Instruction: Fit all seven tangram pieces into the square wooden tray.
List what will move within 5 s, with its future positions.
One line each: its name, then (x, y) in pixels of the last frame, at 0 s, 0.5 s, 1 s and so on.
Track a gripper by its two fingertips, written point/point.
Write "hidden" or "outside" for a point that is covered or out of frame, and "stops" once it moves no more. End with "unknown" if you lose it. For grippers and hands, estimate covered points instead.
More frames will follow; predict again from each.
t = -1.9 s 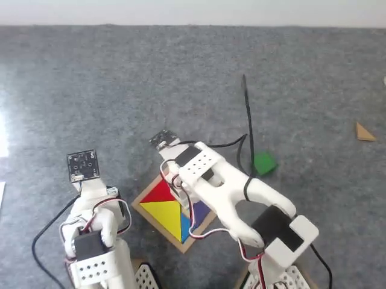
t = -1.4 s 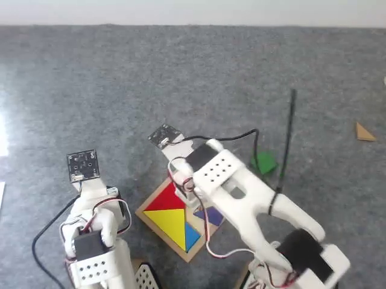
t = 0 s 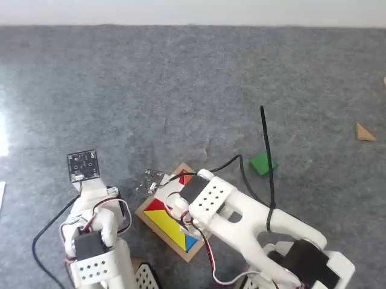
square wooden tray: (185, 211) (185, 211) (185, 211) (185, 211) (185, 211) (185, 211) (185, 211) (186, 210) (189, 204) (191, 200) (191, 200)
large yellow triangle: (171, 223) (171, 223) (171, 223) (171, 223) (171, 223) (171, 223) (171, 223) (172, 223) (179, 219) (182, 216) (182, 216)
small blue triangle: (191, 237) (191, 237) (191, 237) (191, 237) (191, 237) (191, 237) (191, 237) (193, 235) (200, 227) (204, 222) (204, 222)
orange parallelogram: (192, 190) (192, 190) (192, 190) (192, 190) (192, 190) (192, 190) hidden hidden (192, 183) (193, 179) (193, 179)
right gripper: (198, 220)/(201, 214) (198, 217)/(202, 211) (198, 214)/(202, 209) (197, 214)/(201, 209) (202, 206)/(207, 201) (205, 196)/(210, 191) (201, 201)/(205, 196) (198, 207)/(203, 201) (204, 192)/(209, 188) (212, 181)/(217, 177) (209, 191)/(214, 186)

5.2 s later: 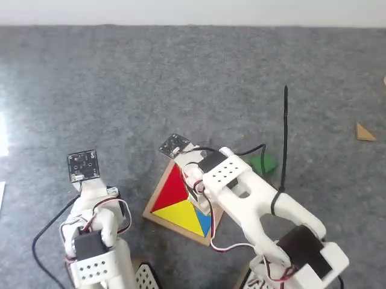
square wooden tray: (191, 200) (191, 200) (191, 200) (191, 200) (191, 197) (191, 195) stops
small blue triangle: (204, 222) (204, 222) (204, 222) (204, 222) (206, 218) (208, 215) (208, 213) stops
orange parallelogram: (193, 179) (193, 179) (193, 179) hidden hidden (194, 175) (195, 174) (196, 172) stops
right gripper: (204, 199)/(209, 194) (217, 187)/(221, 182) (227, 162)/(233, 158) (204, 199)/(209, 194) (207, 192)/(211, 187) (209, 184)/(214, 179) (212, 178)/(217, 173) (214, 173)/(219, 168) (211, 178)/(216, 173) (207, 180)/(212, 175) (203, 181)/(207, 175)

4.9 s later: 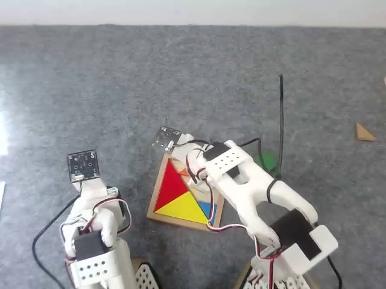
small blue triangle: (209, 210) (209, 210) (203, 210) (202, 216) (208, 197) (210, 192) (209, 192) (208, 194) (207, 196) (204, 203) (203, 208)
orange parallelogram: (197, 172) hidden hidden (195, 173) (201, 173) hidden hidden hidden (203, 178) (200, 184) (199, 186)
right gripper: (204, 181)/(208, 176) (197, 179)/(201, 173) (193, 171)/(197, 165) (196, 170)/(200, 164) (198, 171)/(201, 165) (195, 176)/(199, 171) (193, 179)/(197, 173) (193, 180)/(197, 174) (196, 177)/(199, 171) (195, 180)/(199, 174) (193, 182)/(198, 177)

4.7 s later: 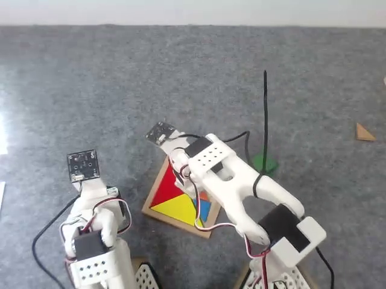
orange parallelogram: (198, 188) (200, 185) (201, 183) (199, 184) (199, 184) (199, 183) (199, 183) (199, 174) (200, 169) (203, 165) (204, 167)
right gripper: (193, 183)/(198, 178) (194, 181)/(198, 176) (193, 179)/(198, 174) (188, 181)/(193, 176) (186, 183)/(190, 178) (189, 181)/(194, 176) (191, 179)/(196, 174) (198, 174)/(202, 169) (203, 170)/(207, 164) (206, 167)/(209, 161) (205, 167)/(208, 161)

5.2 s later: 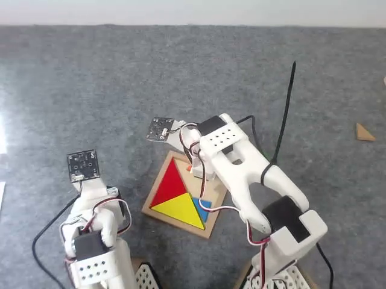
square wooden tray: (189, 194) (189, 194) (189, 194) (190, 192) (192, 188) (194, 185) stops
large yellow triangle: (182, 210) (182, 210) (182, 210) (183, 209) (186, 205) stops
small blue triangle: (203, 207) (203, 207) (203, 207) (205, 205) (207, 200) (209, 196) stops
orange parallelogram: (204, 169) (203, 174) (201, 177) (201, 176) (202, 170) (205, 157) hidden hidden hidden hidden hidden
right gripper: (203, 167)/(206, 161) (205, 166)/(208, 160) (201, 168)/(204, 162) (202, 172)/(205, 166) (206, 172)/(209, 166) (212, 162)/(216, 156) (210, 161)/(214, 155) (207, 162)/(210, 156) (201, 165)/(205, 159) (196, 174)/(199, 168) (196, 175)/(199, 169)

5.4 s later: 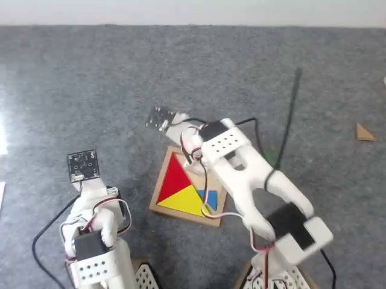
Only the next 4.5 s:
orange parallelogram: hidden hidden (196, 175) hidden hidden hidden hidden (201, 167) stops
right gripper: (200, 164)/(203, 158) (198, 169)/(202, 163) (197, 175)/(201, 169) (200, 176)/(203, 170) (202, 176)/(206, 170) (205, 177)/(209, 171) (208, 177)/(212, 171) (211, 176)/(215, 170) stops

